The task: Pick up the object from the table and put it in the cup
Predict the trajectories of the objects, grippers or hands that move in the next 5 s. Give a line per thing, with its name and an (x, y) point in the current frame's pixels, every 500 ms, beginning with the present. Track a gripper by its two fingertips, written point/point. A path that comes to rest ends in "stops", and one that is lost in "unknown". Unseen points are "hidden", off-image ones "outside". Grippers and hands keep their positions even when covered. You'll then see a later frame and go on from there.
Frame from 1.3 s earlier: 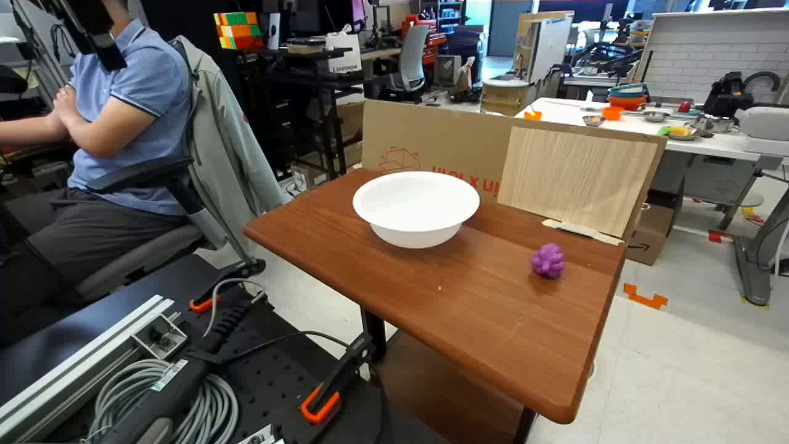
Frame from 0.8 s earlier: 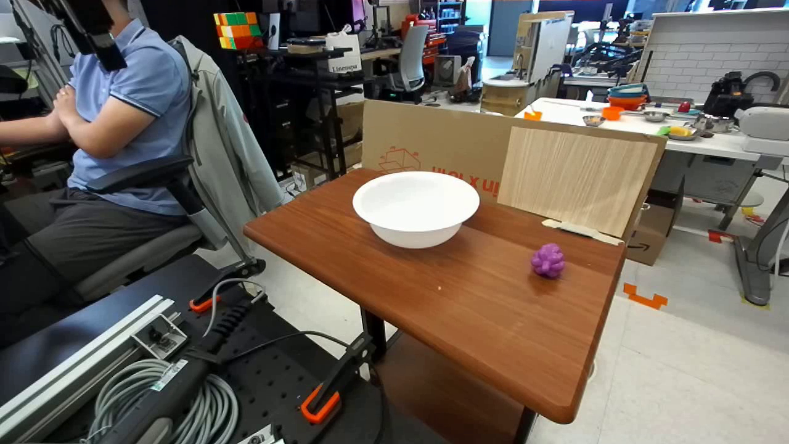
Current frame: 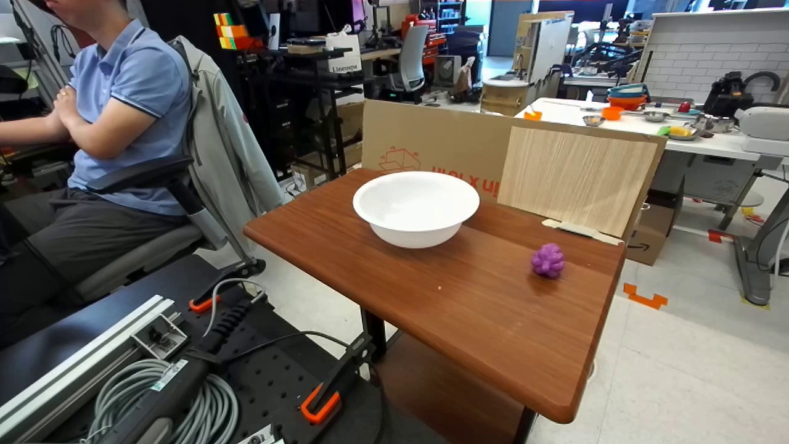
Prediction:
gripper: (263, 33)/(247, 24) (407, 66)/(398, 52) (524, 93)/(511, 65) (543, 133)/(524, 91) (554, 135)/(506, 109) (679, 164)/(582, 147) (682, 193)/(629, 165) (621, 205)/(585, 177) (614, 204)/(580, 176) (588, 229)/(540, 203) (589, 281)/(524, 256)

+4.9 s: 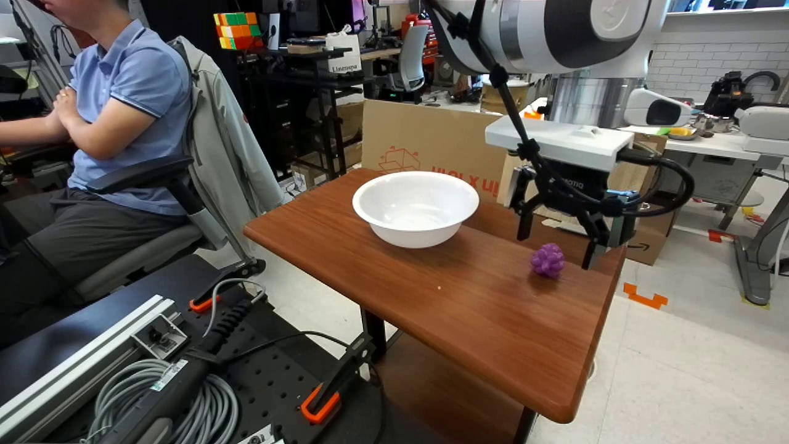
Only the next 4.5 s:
purple toy grapes: (547, 260) (547, 260) (550, 261) (553, 263) (533, 230) (511, 196) (426, 196) (381, 179) (398, 170) (411, 195)
gripper: (585, 266)/(525, 241) (583, 296)/(518, 274) (571, 260)/(514, 245) (567, 276)/(538, 267) (581, 254)/(552, 246) (537, 202)/(509, 197) (437, 205)/(412, 203) (380, 194)/(357, 192) (411, 162)/(389, 159) (443, 202)/(411, 196)

